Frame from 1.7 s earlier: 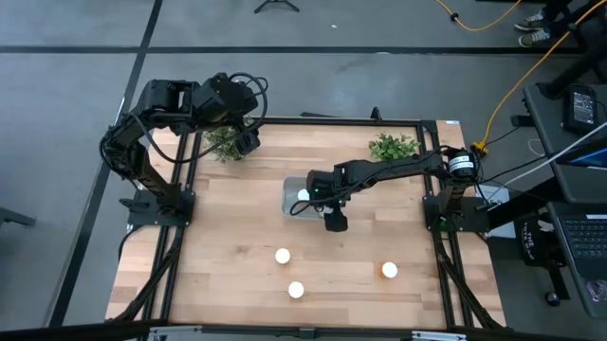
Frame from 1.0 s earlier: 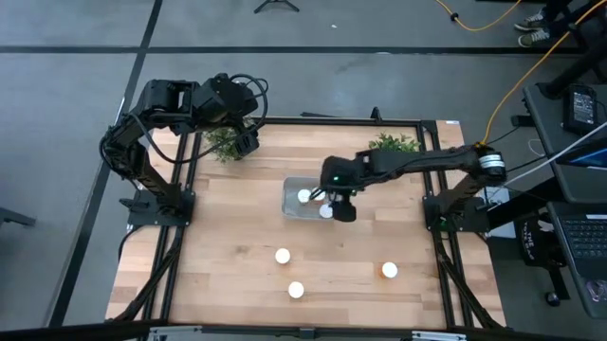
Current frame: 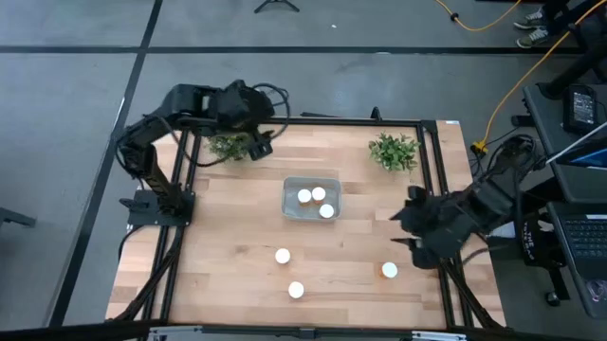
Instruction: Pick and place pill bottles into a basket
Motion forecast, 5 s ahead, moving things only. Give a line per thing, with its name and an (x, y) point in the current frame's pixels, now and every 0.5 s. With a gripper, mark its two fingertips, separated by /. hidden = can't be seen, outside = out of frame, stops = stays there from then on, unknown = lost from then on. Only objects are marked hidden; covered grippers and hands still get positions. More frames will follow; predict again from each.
robot's left gripper: (264, 109)/(273, 131) (268, 121)/(281, 141) (268, 132)/(284, 151) (268, 132)/(284, 152) (268, 131)/(283, 151) (269, 135)/(284, 155) (279, 146)/(293, 166) (285, 153)/(296, 174) stops
robot's right gripper: (392, 239)/(391, 221) (418, 245)/(413, 224) (411, 256)/(404, 237) (410, 257)/(403, 239) (399, 252)/(395, 231) (400, 251)/(392, 229) (401, 253)/(393, 231) (402, 266)/(395, 246) (393, 282)/(388, 262) (388, 281)/(387, 262) (388, 281)/(387, 261)

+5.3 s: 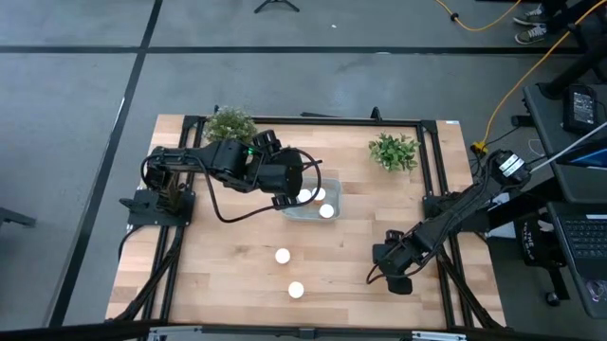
amber pill bottle with white cap: hidden hidden hidden (346, 207) (338, 199) (330, 194) stops
robot's right gripper: (388, 280)/(387, 261) (387, 276)/(386, 265) (381, 267)/(379, 256) (355, 231)/(353, 219) (341, 202)/(339, 191) (335, 201)/(333, 191) stops

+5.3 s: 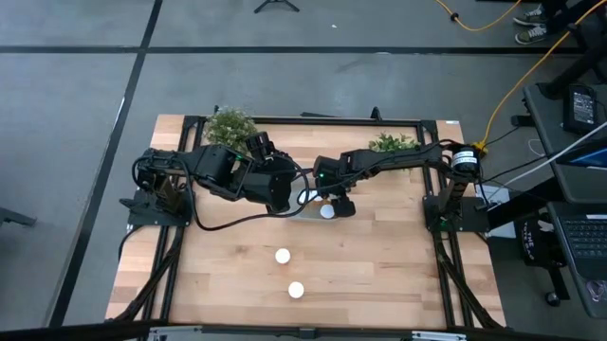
robot's left gripper: (283, 154)/(291, 178) (283, 154)/(291, 178) (273, 146)/(282, 171) (268, 170)/(272, 194) (255, 193)/(259, 219) (270, 230)/(274, 257) (275, 240)/(280, 266) (280, 239)/(286, 263) (283, 242)/(288, 265) stops
robot's right gripper: (332, 204)/(330, 191) (329, 200)/(326, 183) (341, 192)/(339, 172) (373, 195)/(375, 175) (376, 202)/(376, 183) (376, 202)/(376, 183) (377, 205)/(376, 186) stops

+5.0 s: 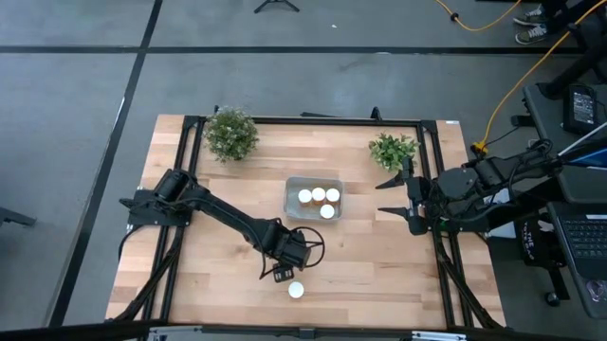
robot's left gripper: (281, 244)/(285, 261) (283, 244)/(286, 256) (292, 230)/(295, 243) (302, 196)/(304, 209) (299, 166)/(301, 179) (298, 169)/(301, 181) (297, 180)/(299, 192) (297, 181)/(299, 193) (299, 181)/(301, 193) (299, 181)/(301, 193) (303, 177)/(304, 189)

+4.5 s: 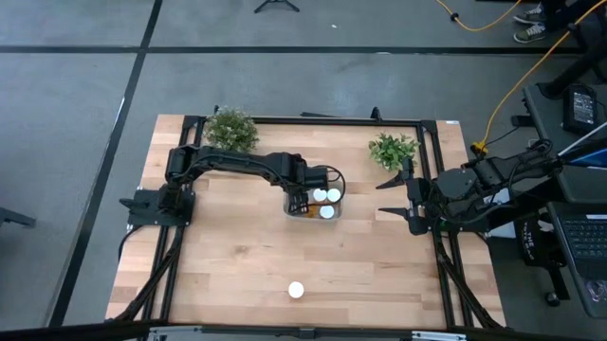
robot's left gripper: (299, 181)/(301, 193) (303, 177)/(304, 189) (299, 181)/(301, 192) (301, 180)/(303, 192) (296, 182)/(298, 193) (295, 181)/(298, 192) (296, 182)/(298, 194) (296, 183)/(299, 196) (295, 180)/(299, 196) (303, 167)/(307, 184) (276, 119)/(289, 139)
robot's right gripper: (379, 209)/(376, 190) (379, 209)/(376, 190) (379, 210)/(377, 191) (379, 210)/(377, 191) (379, 210)/(377, 191) (379, 210)/(377, 191) (379, 210)/(377, 191) (379, 210)/(377, 191) (379, 210)/(377, 191) (377, 211)/(375, 192) (335, 202)/(331, 184)

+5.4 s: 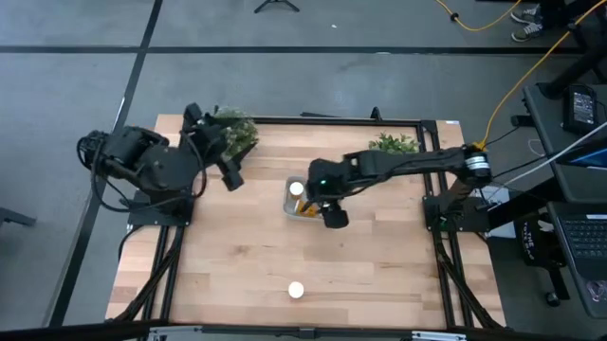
robot's left gripper: (243, 119)/(256, 141) (237, 124)/(249, 147) (234, 123)/(246, 146) (232, 123)/(244, 145) (232, 125)/(243, 148) stops
robot's right gripper: (316, 213)/(314, 197) (307, 214)/(306, 199) (307, 209)/(306, 195) (306, 210)/(306, 196) (305, 212)/(305, 198) (303, 214)/(304, 201) (303, 216)/(304, 203) (301, 216)/(302, 203) stops

